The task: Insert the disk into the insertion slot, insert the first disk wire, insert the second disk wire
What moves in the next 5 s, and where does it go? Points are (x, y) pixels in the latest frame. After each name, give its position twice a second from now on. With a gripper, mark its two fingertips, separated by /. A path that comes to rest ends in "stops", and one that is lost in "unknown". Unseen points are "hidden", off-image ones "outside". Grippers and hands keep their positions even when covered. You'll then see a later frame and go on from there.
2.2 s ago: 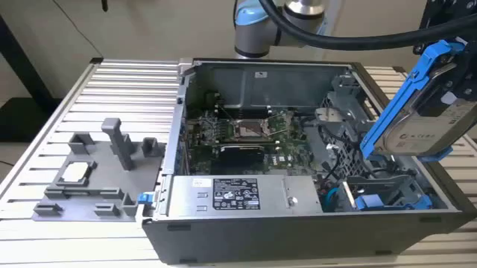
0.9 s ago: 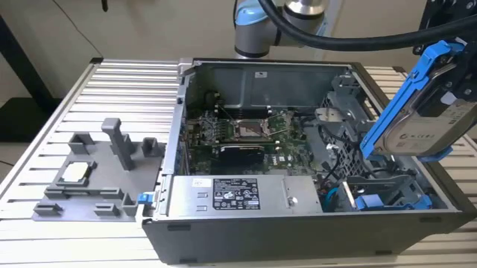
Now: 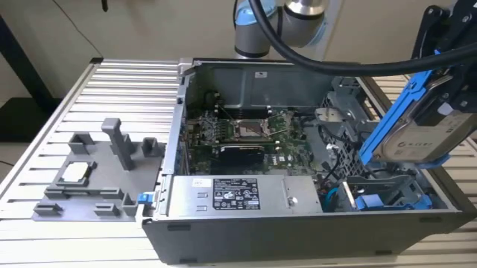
hard disk in blue caddy: (432, 114) (431, 116) (430, 118) (428, 121) (424, 126) (419, 131) (416, 136) (412, 141) (410, 144) (408, 147) (406, 151)
gripper: (412, 109)/(424, 123) (411, 111)/(423, 124) (411, 111)/(423, 125) (409, 114)/(420, 127) (405, 119)/(416, 133) (403, 124)/(413, 138) (400, 129)/(410, 143) (397, 133)/(407, 146) (395, 136)/(405, 149) (395, 138)/(404, 152) (392, 143)/(401, 156)

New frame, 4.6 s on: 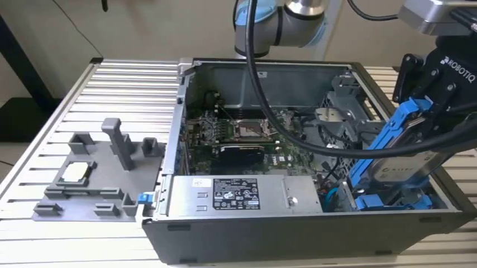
hard disk in blue caddy: (408, 148) (406, 151) (404, 155) (402, 158) (399, 162) (396, 166) (395, 168) (389, 180) (375, 208) stops
gripper: (394, 139)/(404, 153) (392, 143)/(401, 157) (391, 146)/(400, 159) (389, 149)/(398, 163) (386, 153)/(394, 166) (383, 156)/(391, 170) (381, 157)/(388, 170) (380, 157)/(389, 171) (380, 152)/(392, 173) (385, 144)/(398, 165) (388, 142)/(402, 163)

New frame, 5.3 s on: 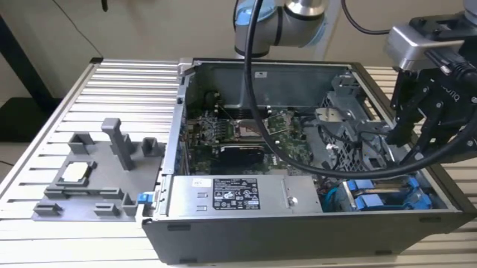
gripper: (393, 142)/(407, 163) (398, 138)/(412, 159) (401, 135)/(416, 155) (404, 133)/(419, 153) (402, 130)/(417, 149) (398, 129)/(413, 148) (397, 129)/(411, 148) (395, 129)/(409, 148) (397, 133)/(406, 145) (400, 138)/(404, 142) (402, 140)/(406, 145)

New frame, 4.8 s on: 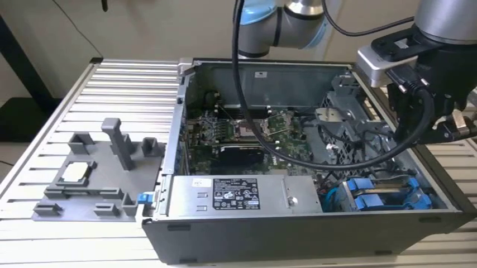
gripper: (401, 139)/(405, 144) (404, 143)/(408, 148) (408, 148)/(412, 153) (411, 154)/(416, 159) (410, 156)/(414, 161) (406, 158)/(410, 163) (402, 157)/(406, 162) (400, 155)/(403, 160) (400, 156)/(403, 161) (403, 157)/(406, 163) (404, 159)/(407, 165)

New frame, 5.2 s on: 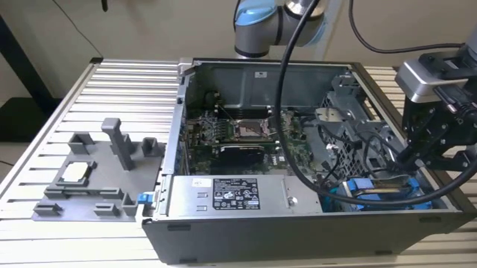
gripper: (404, 160)/(407, 166) (403, 163)/(406, 168) (401, 164)/(404, 169) (400, 166)/(403, 171) (397, 168)/(401, 173) (396, 169)/(399, 174) stops

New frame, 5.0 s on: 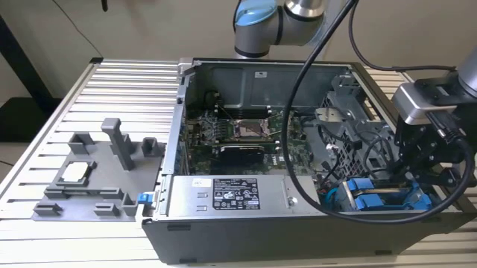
gripper: (395, 172)/(398, 177) (395, 172)/(398, 177) (394, 173)/(397, 178) (393, 174)/(396, 179) (394, 171)/(398, 179) (398, 165)/(403, 175) (404, 159)/(409, 168) (410, 152)/(416, 162) (410, 151)/(417, 161) (409, 149)/(415, 159) (405, 144)/(411, 153)

